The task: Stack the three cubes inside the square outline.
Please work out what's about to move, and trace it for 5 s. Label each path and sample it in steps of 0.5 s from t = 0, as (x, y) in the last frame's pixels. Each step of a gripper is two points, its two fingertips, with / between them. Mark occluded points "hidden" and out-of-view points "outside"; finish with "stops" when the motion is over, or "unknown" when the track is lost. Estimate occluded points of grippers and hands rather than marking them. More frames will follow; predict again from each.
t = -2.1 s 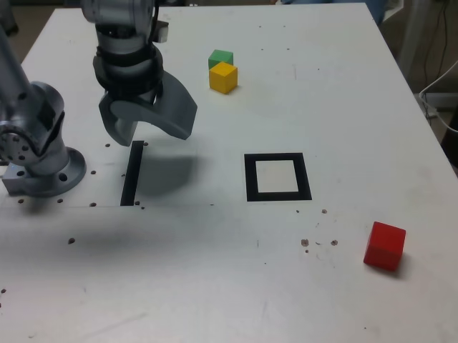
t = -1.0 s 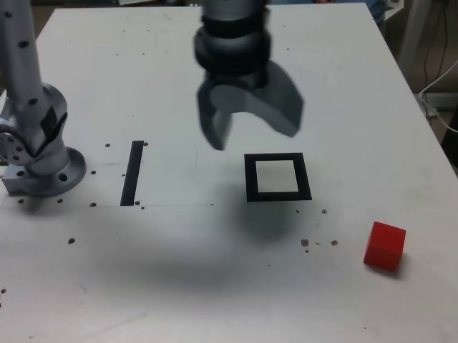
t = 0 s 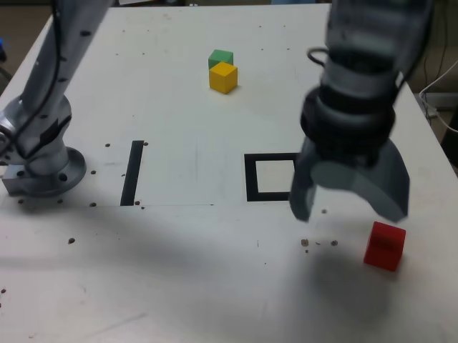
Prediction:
red cube: (385, 246) (385, 246) (385, 246) (385, 246) (384, 246) (368, 241) (365, 239) (356, 212) (293, 161) (273, 151) (275, 156)
gripper: (390, 226)/(310, 204) (416, 251)/(336, 229) (418, 264)/(348, 243) (408, 266)/(348, 247) (402, 267)/(350, 250) (386, 264)/(348, 252) (371, 257)/(350, 251) (359, 229)/(344, 225) (307, 162)/(294, 161) (273, 161)/(261, 159) (275, 175)/(263, 174)

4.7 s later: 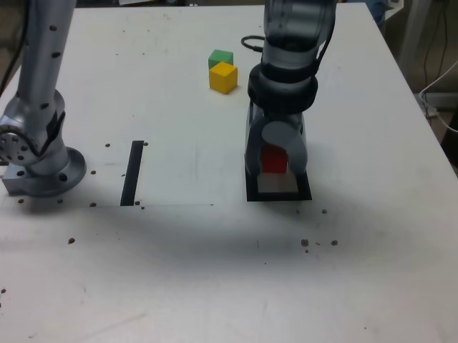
red cube: (275, 154) (275, 158) (275, 162) stops
gripper: (276, 168)/(264, 167) (275, 176)/(263, 175) (321, 182)/(260, 178) (317, 171)/(254, 167) (301, 110)/(237, 106) (258, 72)/(202, 70) (241, 72)/(191, 60) (241, 92)/(195, 75) (242, 100)/(203, 85) (234, 97)/(209, 87) (226, 92)/(212, 87)

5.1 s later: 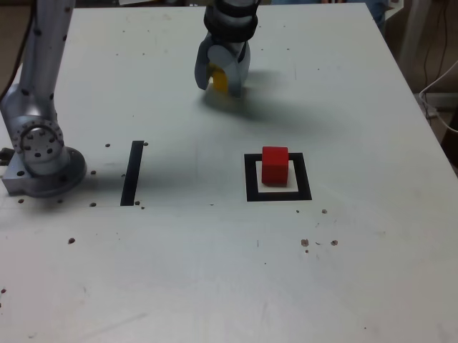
yellow cube: (223, 78) (223, 77) (230, 70) (245, 101) (261, 129) (276, 140) (275, 136) (275, 139) (275, 142) stops
gripper: (226, 92)/(212, 87) (226, 93)/(213, 88) (233, 89)/(218, 84) (251, 120)/(233, 116) (267, 151)/(249, 148) (281, 162)/(263, 159) (275, 153)/(258, 150) (274, 162)/(256, 159) (280, 166)/(262, 163) (279, 164)/(260, 161) (295, 166)/(262, 160)

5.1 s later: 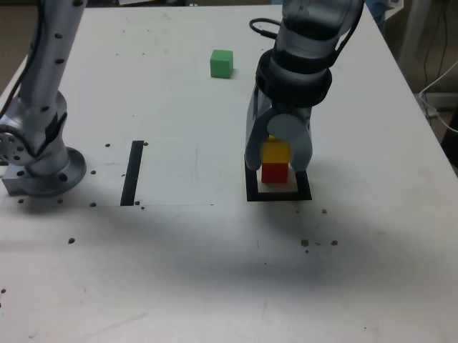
gripper: (303, 168)/(262, 161) (317, 166)/(254, 154) (311, 148)/(244, 138) (293, 121)/(226, 115) (262, 66)/(204, 62) (237, 57)/(189, 53) (241, 65)/(196, 58) (236, 72)/(203, 64) (227, 72)/(209, 68) (219, 69)/(209, 66) (226, 61)/(218, 59)

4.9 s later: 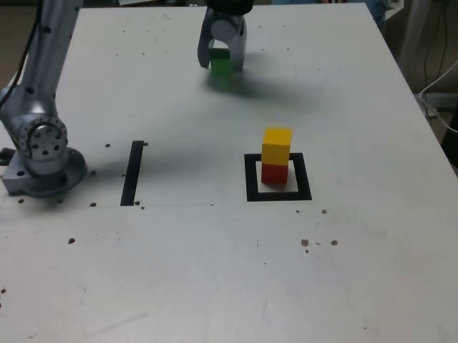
green cube: (220, 62) (229, 61) (241, 74) (255, 96) (271, 110) (279, 119) (282, 125) stops
gripper: (221, 66)/(214, 64) (234, 55)/(226, 53) (235, 84)/(225, 81) (255, 102)/(244, 100) (272, 117)/(261, 116) (281, 123)/(266, 121) (306, 133)/(265, 126) (319, 130)/(256, 118) (326, 120)/(259, 109) (297, 100)/(228, 90) (216, 99)/(148, 87)

